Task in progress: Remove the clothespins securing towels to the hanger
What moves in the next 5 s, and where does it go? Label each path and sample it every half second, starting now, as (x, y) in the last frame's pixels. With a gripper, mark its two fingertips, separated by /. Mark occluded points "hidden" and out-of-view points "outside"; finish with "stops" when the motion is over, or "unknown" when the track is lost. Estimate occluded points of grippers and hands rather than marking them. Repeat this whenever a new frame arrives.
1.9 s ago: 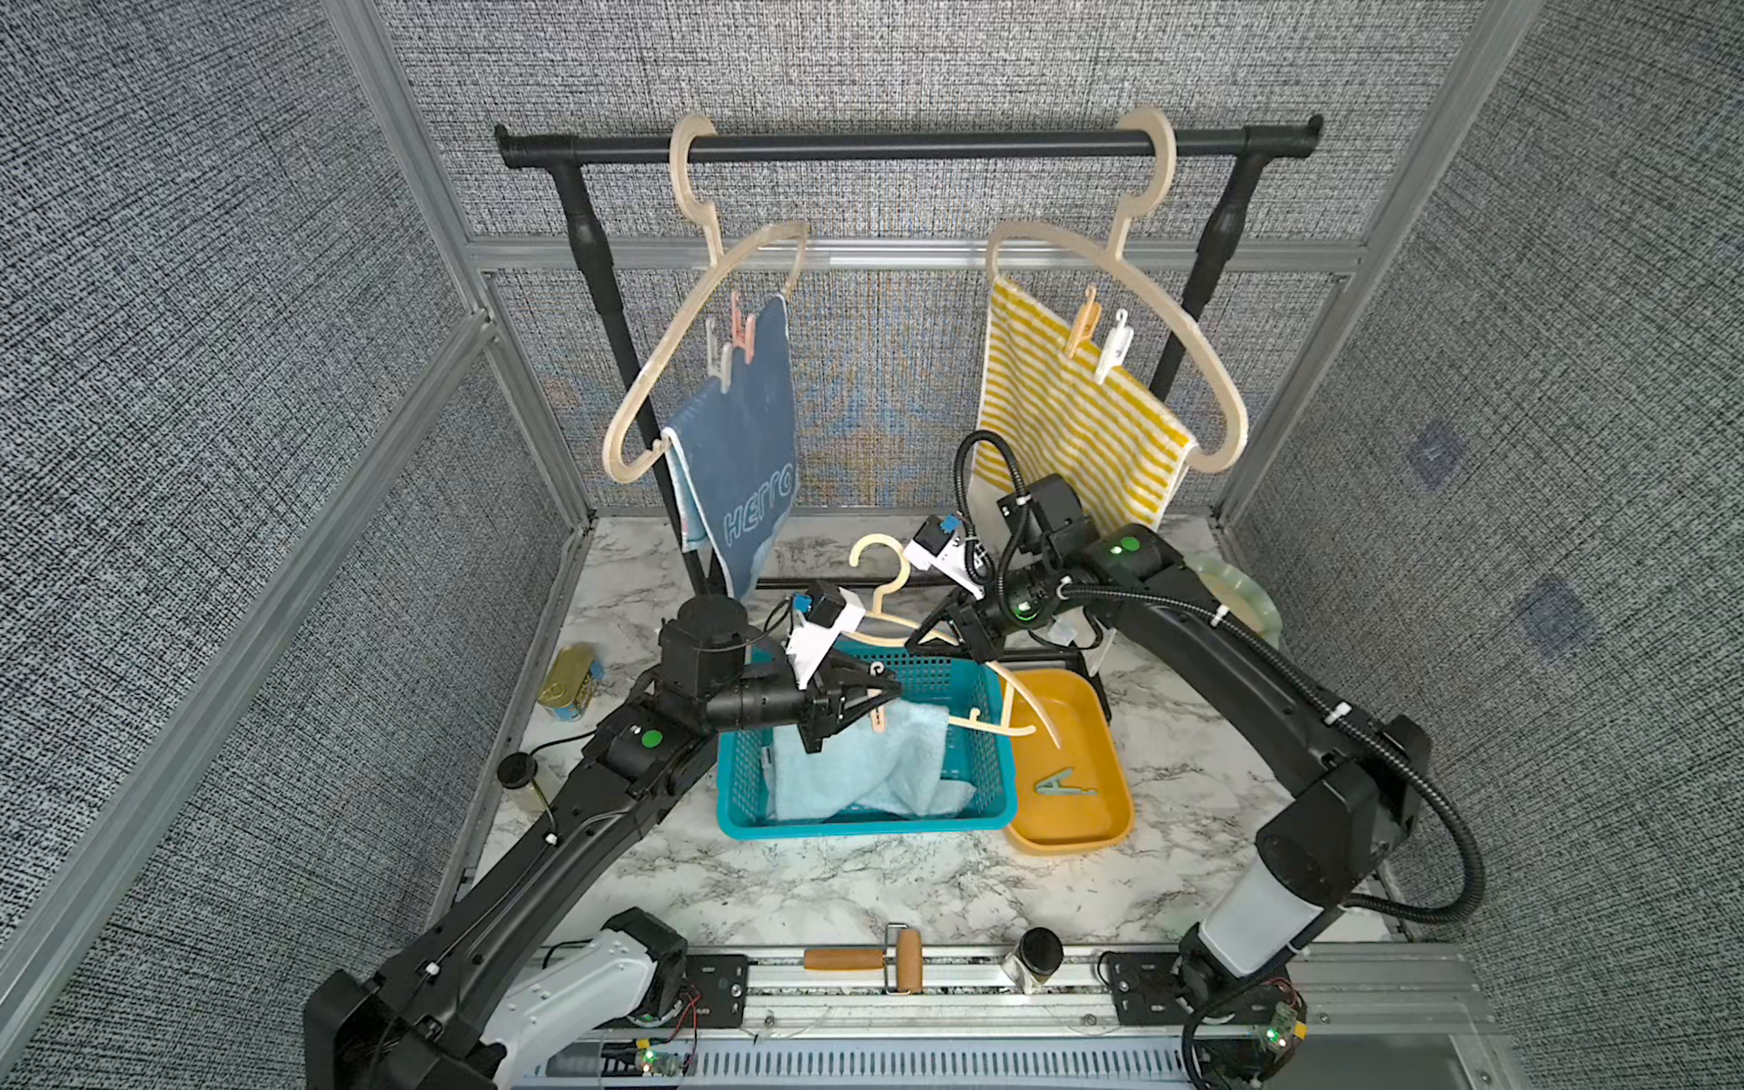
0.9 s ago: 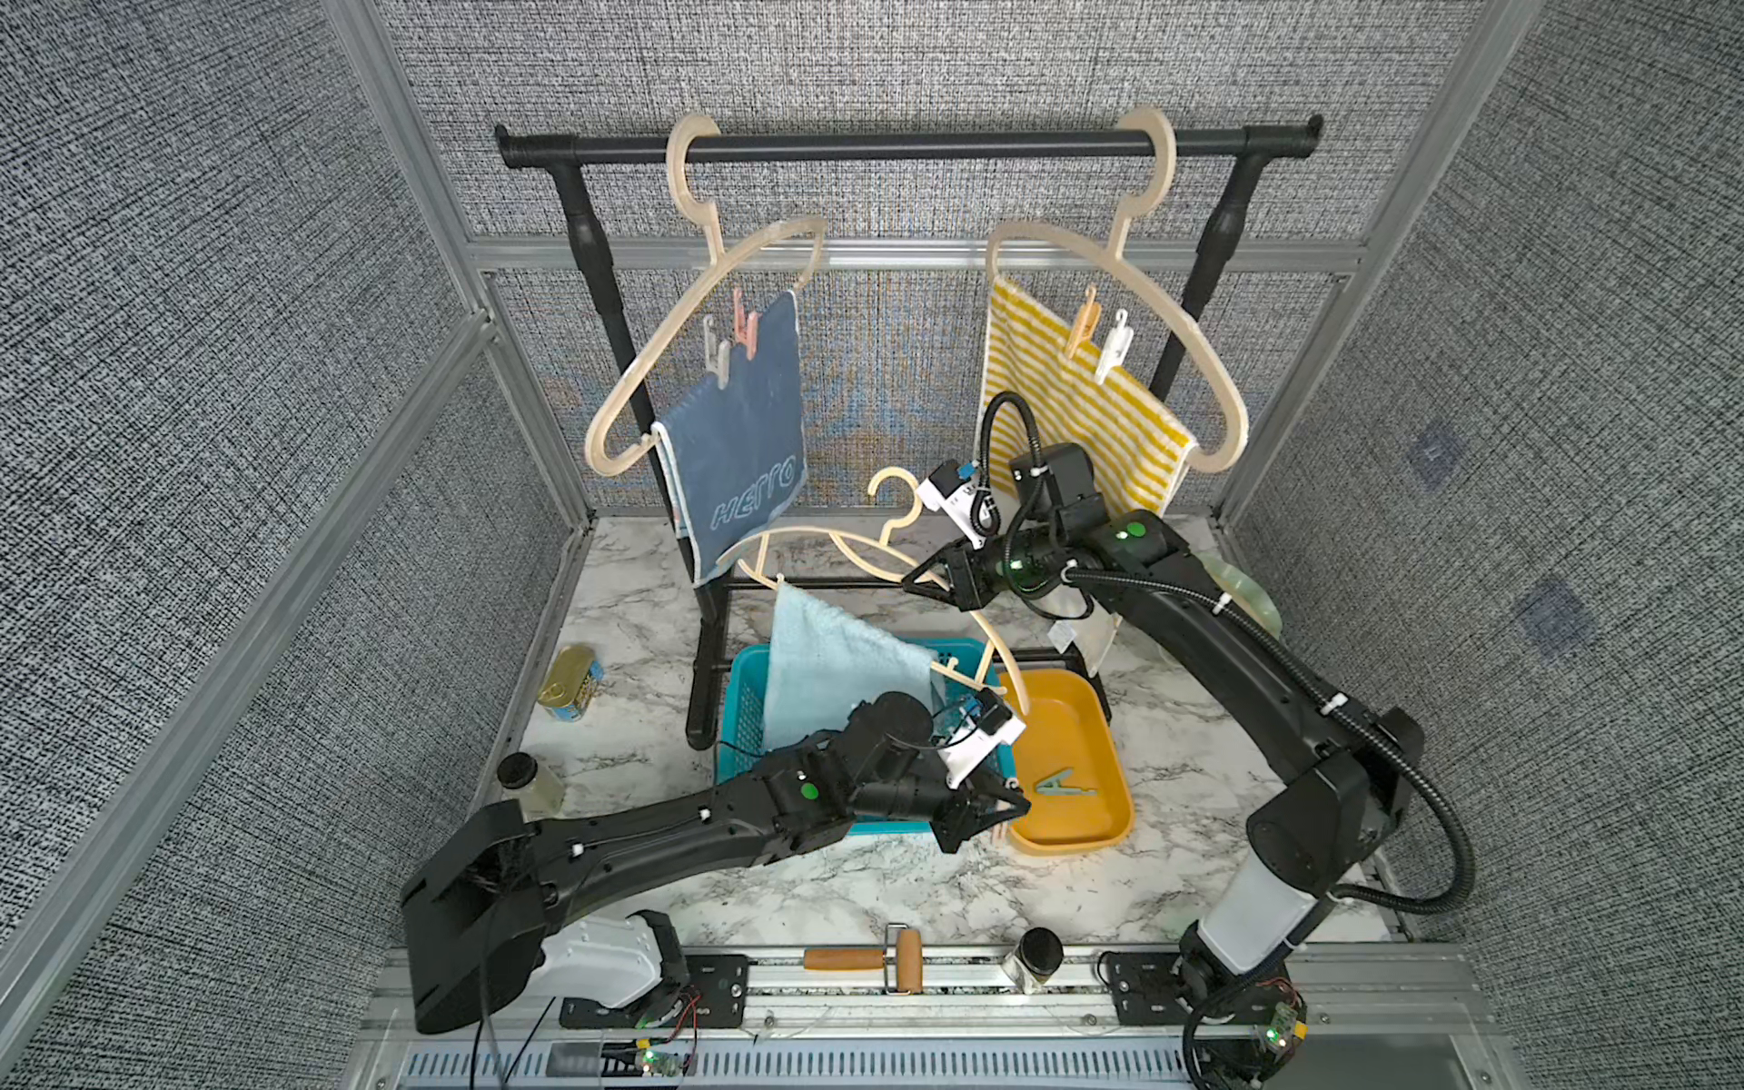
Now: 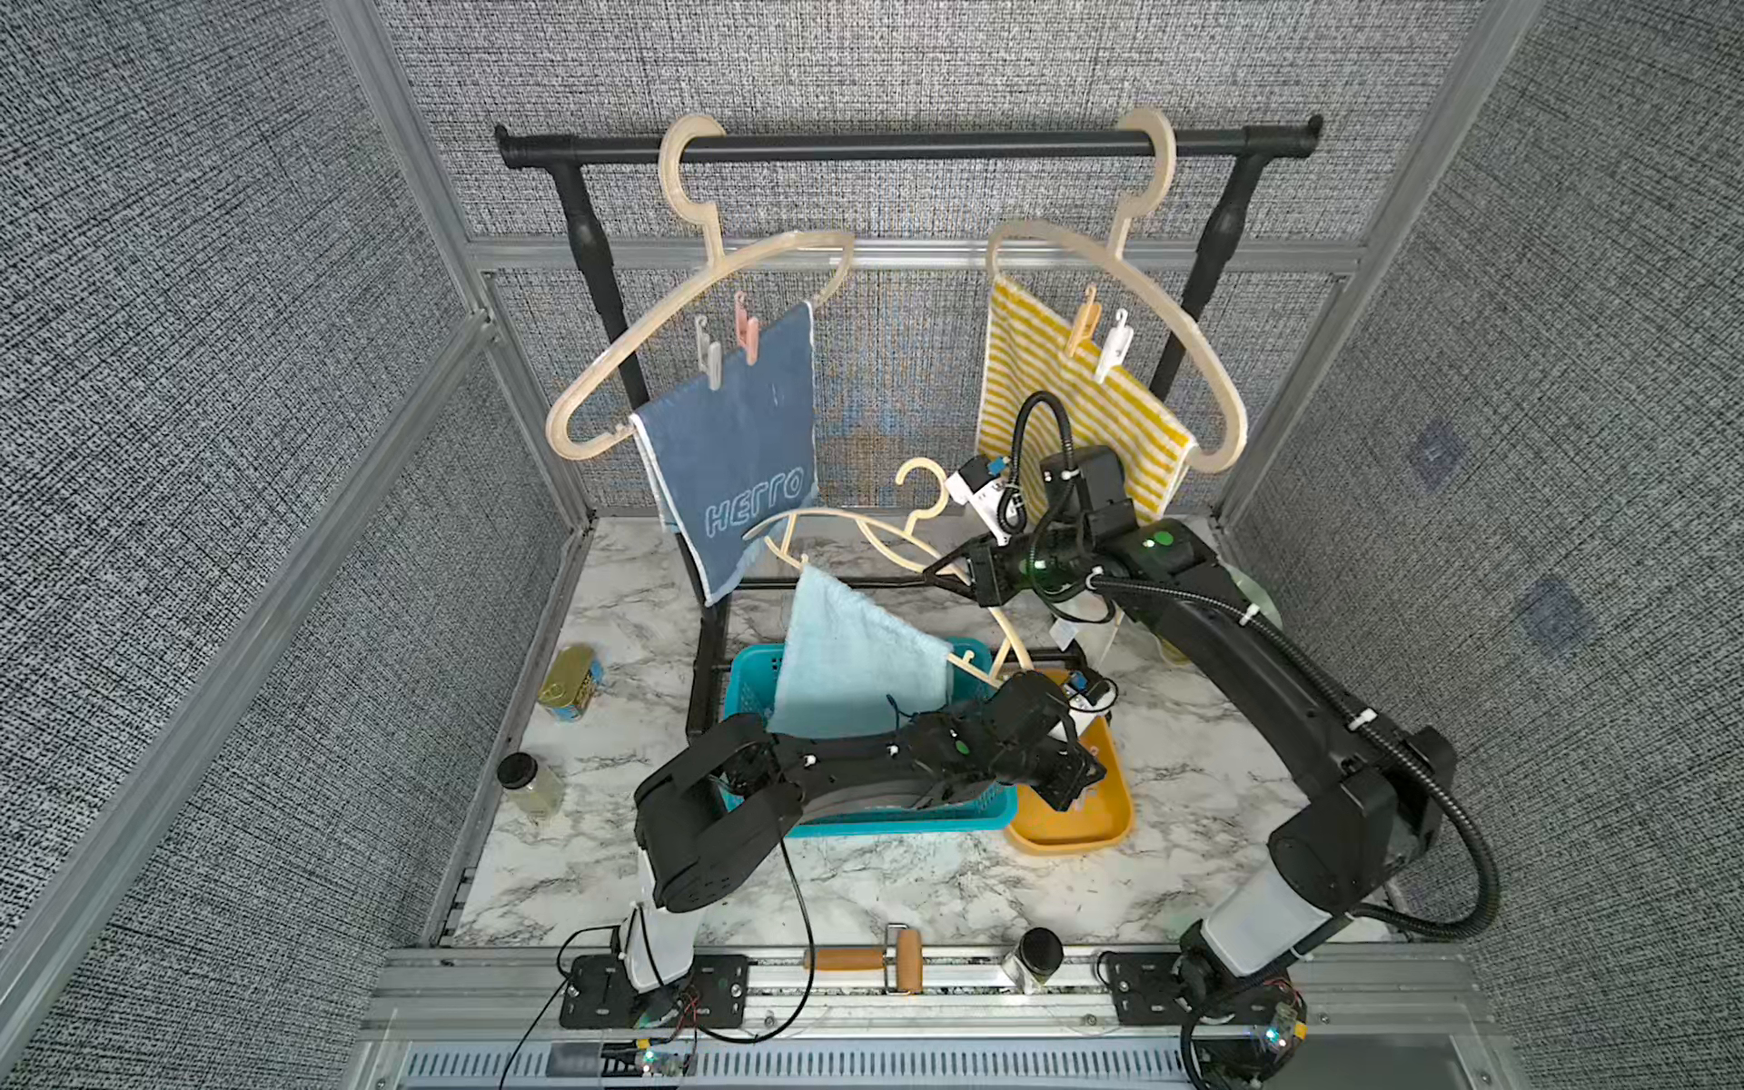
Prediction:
thin cream hanger: (894, 575) (897, 570) (907, 574) (924, 594) (932, 604) (933, 602) (934, 601) (933, 600) (929, 602) stops
light blue towel: (853, 665) (856, 661) (871, 669) (893, 695) (894, 710) (889, 709) (883, 707) (882, 709) (886, 717) stops
robot's left gripper: (1094, 764)/(1104, 772) (1074, 749)/(1105, 776) (1040, 746)/(1066, 785) (822, 633)/(867, 652) (782, 640)/(822, 654) (805, 640)/(838, 661) (821, 650)/(824, 651) (806, 619)/(808, 620) (817, 638)/(821, 640) (844, 650)/(852, 655) (834, 643)/(836, 644)
robot's right gripper: (925, 576)/(929, 574) (926, 572)/(930, 570) (936, 565)/(940, 562) (946, 592)/(950, 588) (961, 615)/(963, 611) (964, 618)/(965, 614) (962, 616)/(963, 612) (956, 594)/(958, 591) stops

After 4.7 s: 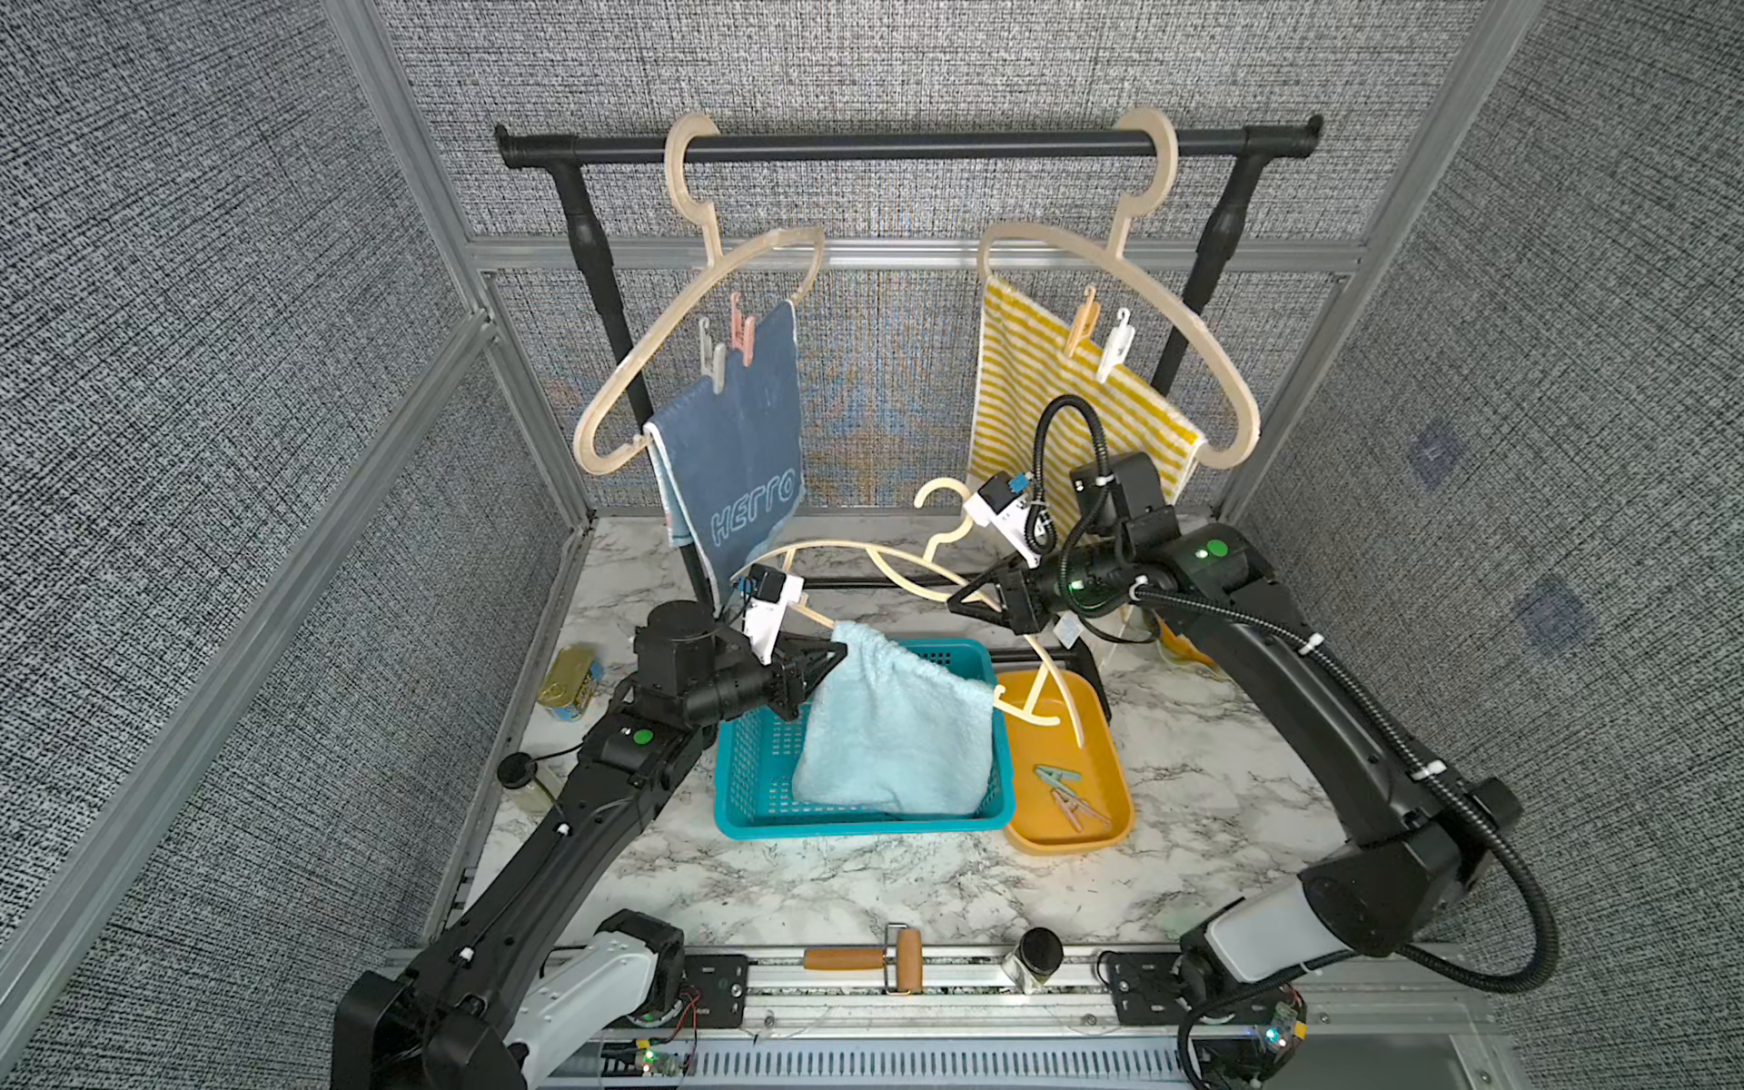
thin cream hanger: (924, 605) (930, 602) (966, 600) (1001, 588) (1034, 577) (1043, 566) (1024, 571) (997, 581) stops
light blue towel: (891, 728) (876, 716) (854, 687) (858, 648) (834, 667) (809, 691) (837, 732) (851, 752) stops
robot's left gripper: (843, 648)/(846, 650) (825, 640)/(825, 641) (789, 624)/(791, 625) (782, 608)/(783, 609) (749, 586)/(750, 587) (780, 592)/(781, 593) (842, 644)/(843, 645) (875, 688)/(876, 689) (855, 656)/(886, 677) (857, 693)/(892, 714) (839, 705)/(884, 726)
robot's right gripper: (951, 604)/(955, 601) (949, 603)/(953, 600) (992, 599)/(997, 597) (1017, 586)/(1023, 584) (1051, 579)/(1058, 576) (1061, 562)/(1068, 559) (1041, 571)/(1047, 568) (1017, 580)/(1023, 576) (1008, 590)/(1014, 586) stops

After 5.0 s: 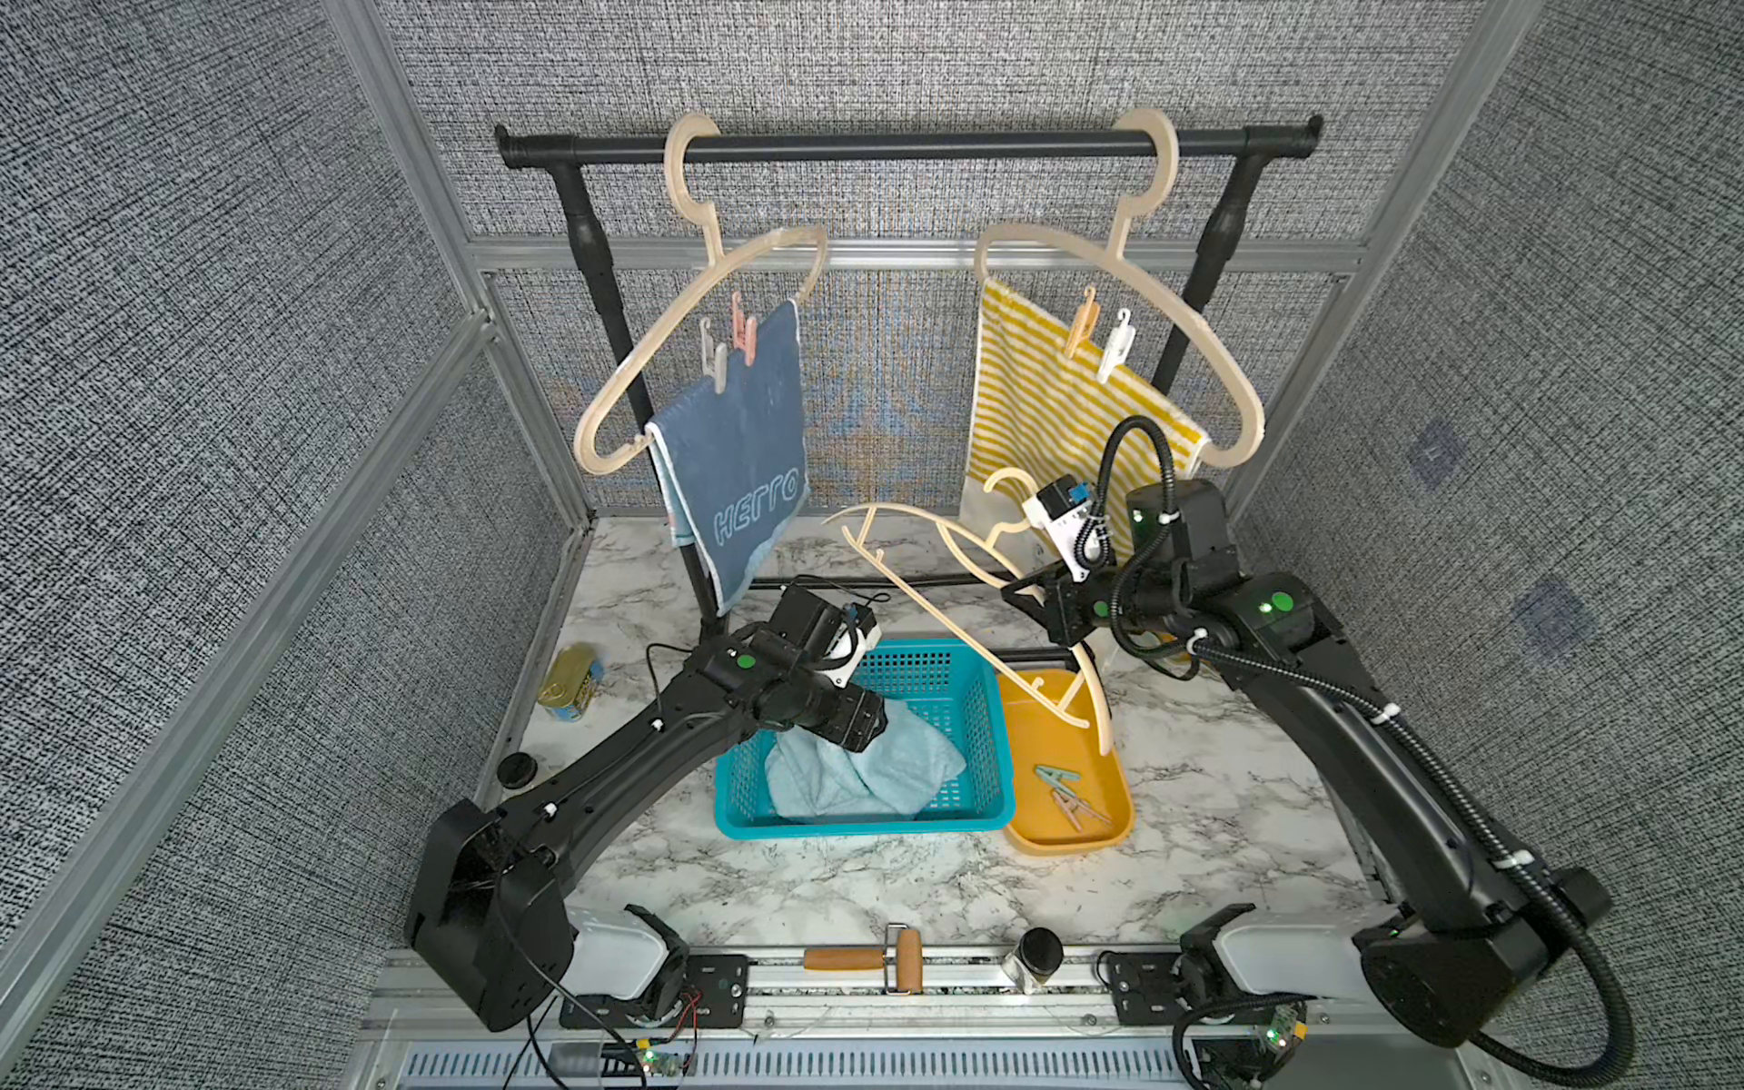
thin cream hanger: (989, 591) (985, 588) (986, 590) (993, 586) (1004, 560) (1015, 534) (1018, 525) (1015, 528) (1013, 553) (1011, 594) (1009, 635)
robot's left gripper: (839, 705)/(884, 726) (821, 672)/(875, 699) (856, 665)/(907, 692) (790, 656)/(843, 686) (792, 640)/(844, 666) (814, 644)/(877, 669) (799, 633)/(866, 665) (825, 642)/(890, 681) (839, 645)/(901, 688) (852, 652)/(909, 699) (851, 634)/(912, 676)
robot's right gripper: (1004, 592)/(1009, 589) (999, 590)/(1005, 587) (1001, 589)/(1007, 586) (1009, 591)/(1015, 587) (1006, 585)/(1012, 581) (1029, 554)/(1035, 550) (1043, 538)/(1050, 535) (1044, 552)/(1051, 549) (1026, 591)/(1033, 587) (1007, 574)/(1014, 570) (1006, 578)/(1013, 574)

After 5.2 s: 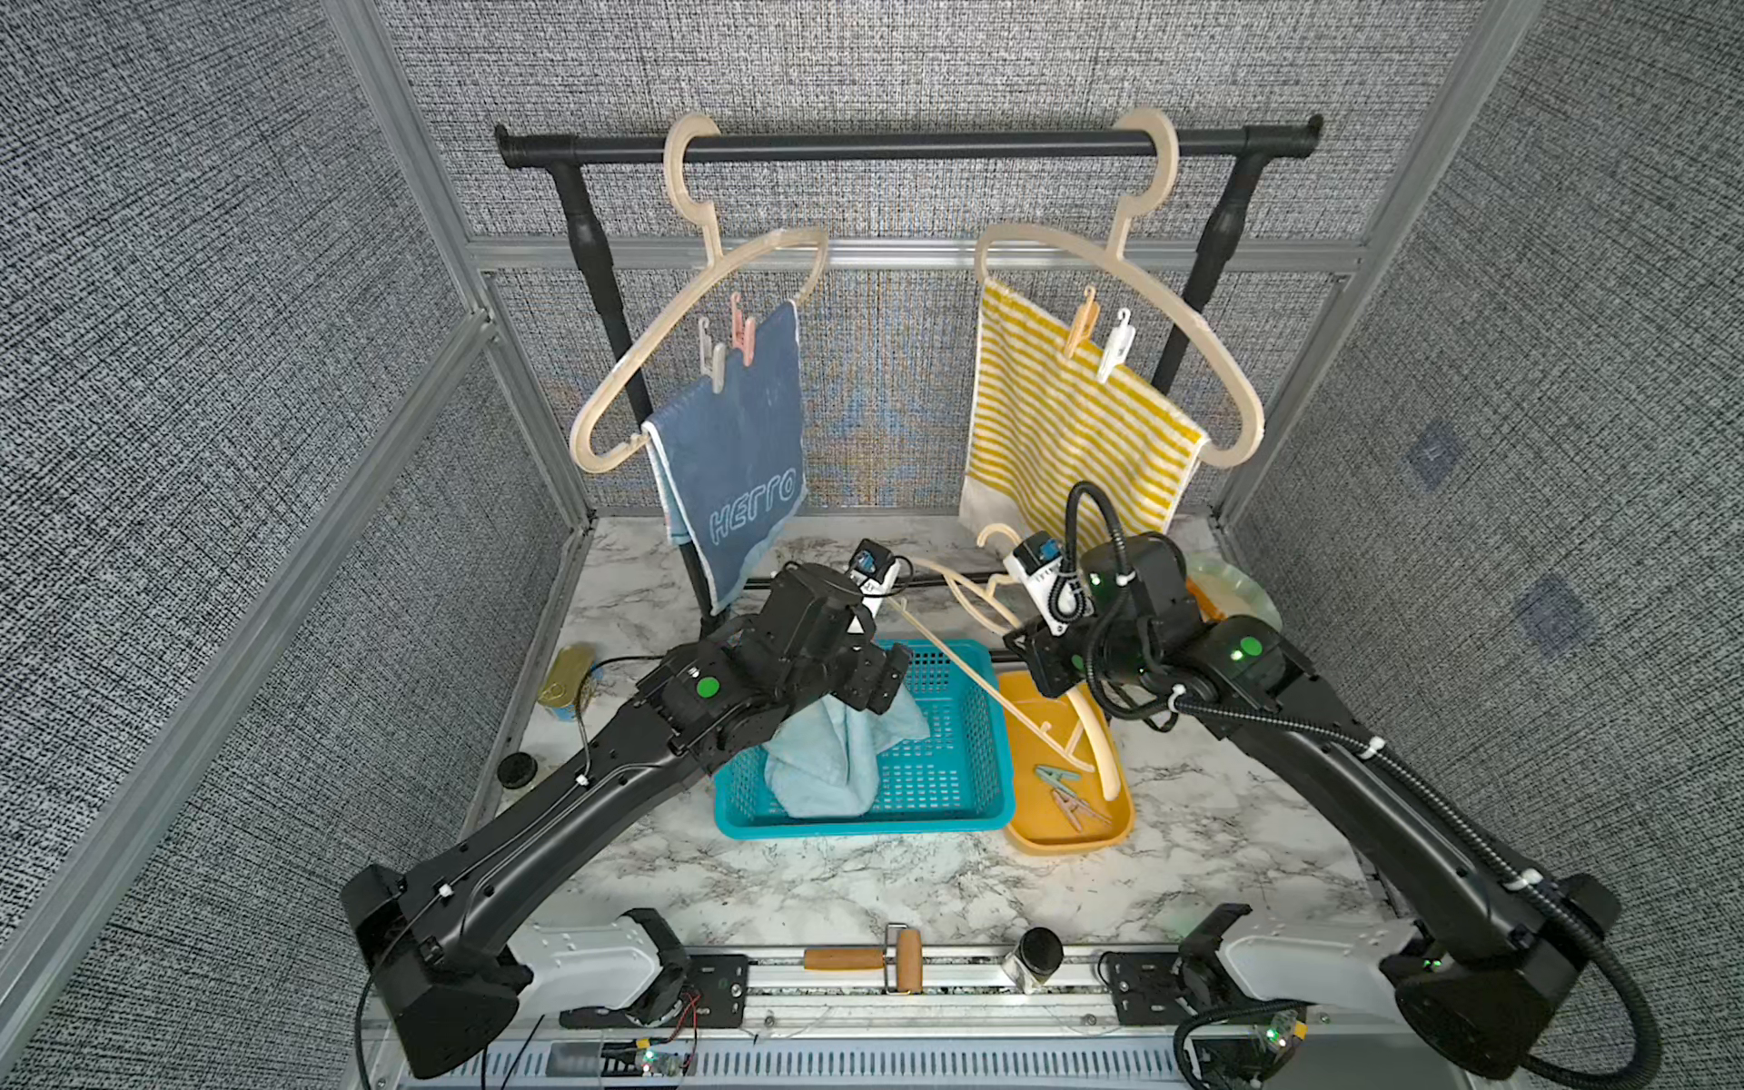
thin cream hanger: (1008, 651) (987, 654) (966, 656) (951, 677) (937, 695) (924, 680) (910, 665) (900, 659) (891, 654) (926, 619) (965, 482)
robot's left gripper: (844, 617)/(907, 654) (880, 603)/(945, 632) (869, 605)/(931, 641) (928, 590)/(955, 622) (954, 614)/(960, 621) (940, 608)/(945, 614) (942, 584)/(946, 588) (945, 609)/(948, 614) (934, 603)/(937, 608) (894, 536)/(930, 571) (834, 496)/(887, 523)
robot's right gripper: (1006, 640)/(1013, 636) (948, 669)/(953, 665) (952, 635)/(958, 630) (947, 673)/(952, 667) (954, 683)/(958, 677) (973, 674)/(993, 651) (1007, 676)/(1027, 654) (1010, 670)/(1026, 648) (999, 676)/(1009, 656) (1020, 654)/(1024, 649) (1064, 555)/(1072, 551)

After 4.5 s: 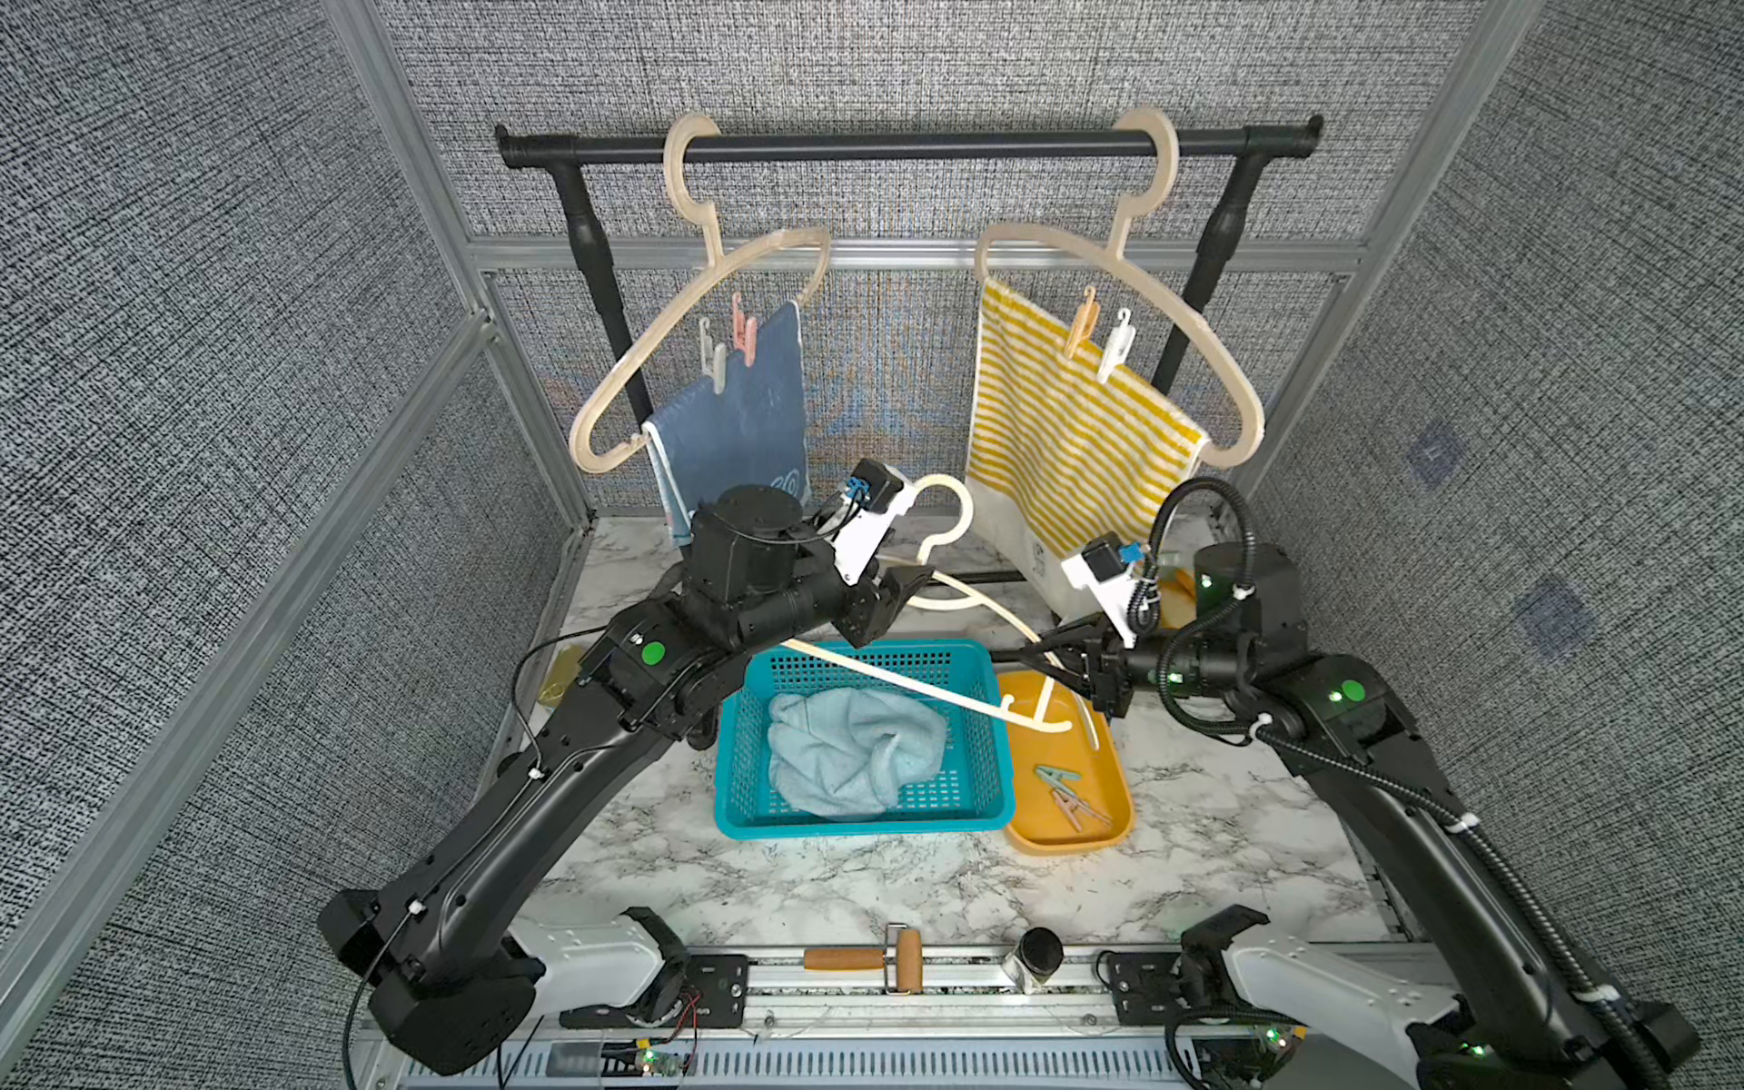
thin cream hanger: (926, 619) (965, 482) (976, 379) (987, 276) (996, 251) (1004, 278) (1005, 294) (998, 294) (988, 298) stops
robot's left gripper: (894, 536)/(930, 571) (834, 496)/(887, 523) (819, 520)/(873, 544) (819, 526)/(871, 550) (819, 536)/(871, 561) (823, 541)/(873, 566) (826, 539)/(876, 563) (827, 539)/(876, 562) (852, 541)/(902, 570) (902, 595)/(944, 619) (907, 630)/(946, 649)
robot's right gripper: (1020, 654)/(1024, 649) (1064, 555)/(1072, 551) (1054, 423)/(1066, 420) (1063, 344)/(1076, 342) (1039, 353)/(1051, 350) (1014, 379)/(1052, 370) (1027, 418)/(1083, 403) (1035, 445)/(1099, 426) (1080, 480)/(1144, 459) (1161, 434)/(1234, 422) (1173, 402)/(1244, 395)

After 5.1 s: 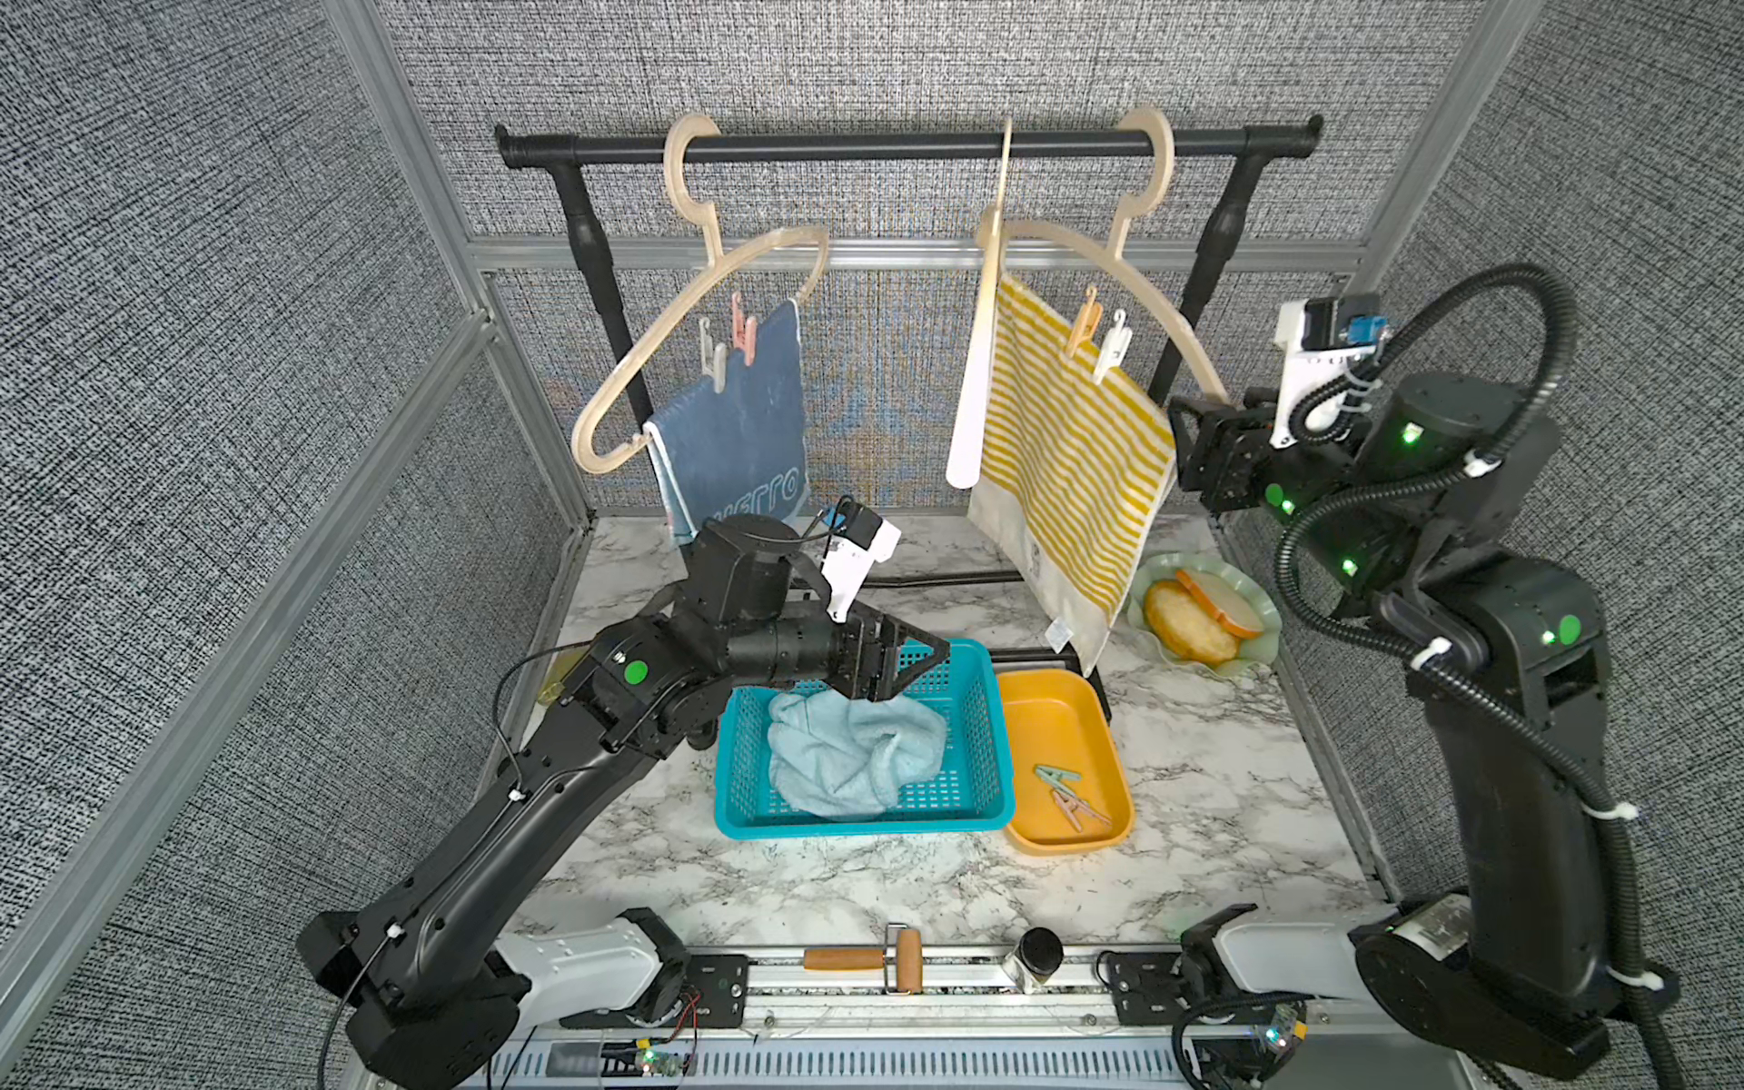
thin cream hanger: (981, 305) (989, 305) (992, 305) (992, 305) (995, 305) (997, 305) (929, 302) (899, 305) (916, 300) (918, 302) (954, 302)
wide beige hanger: (1115, 302) (1112, 302) (1112, 302) (1139, 266) (1153, 291) (1142, 384) (1104, 477) (1049, 510) (992, 507) (888, 523) (858, 550)
yellow striped towel: (1074, 469) (1074, 469) (1074, 469) (1090, 437) (1102, 462) (1106, 556) (1065, 643) (1027, 668) (984, 676) (905, 681) (883, 695)
orange clothespin: (1085, 322) (1085, 322) (1085, 322) (1105, 292) (1115, 317) (1101, 409) (1049, 501) (997, 545) (951, 550) (847, 567) (820, 594)
white clothespin: (1112, 346) (1112, 346) (1112, 346) (1134, 319) (1148, 347) (1144, 439) (1104, 531) (1057, 572) (1011, 570) (907, 575) (877, 597)
robot's left gripper: (906, 631)/(945, 650) (886, 625)/(927, 644) (887, 625)/(927, 646) (887, 622)/(926, 643) (871, 595)/(913, 615) (853, 580)/(897, 605) (844, 567)/(888, 596) (819, 546)/(867, 577) (786, 516)/(838, 553) (785, 478)/(839, 520) (799, 487)/(849, 527)
robot's right gripper: (1178, 400)/(1248, 393) (1180, 388)/(1246, 381) (1181, 389)/(1183, 389) (1207, 375)/(1212, 374) (1245, 402)/(1249, 401) (1249, 495)/(1253, 494) (1231, 584)/(1234, 582) (1200, 613)/(1202, 610) (1155, 599)/(1156, 596) (1042, 582)/(1043, 579) (1002, 592)/(1003, 589)

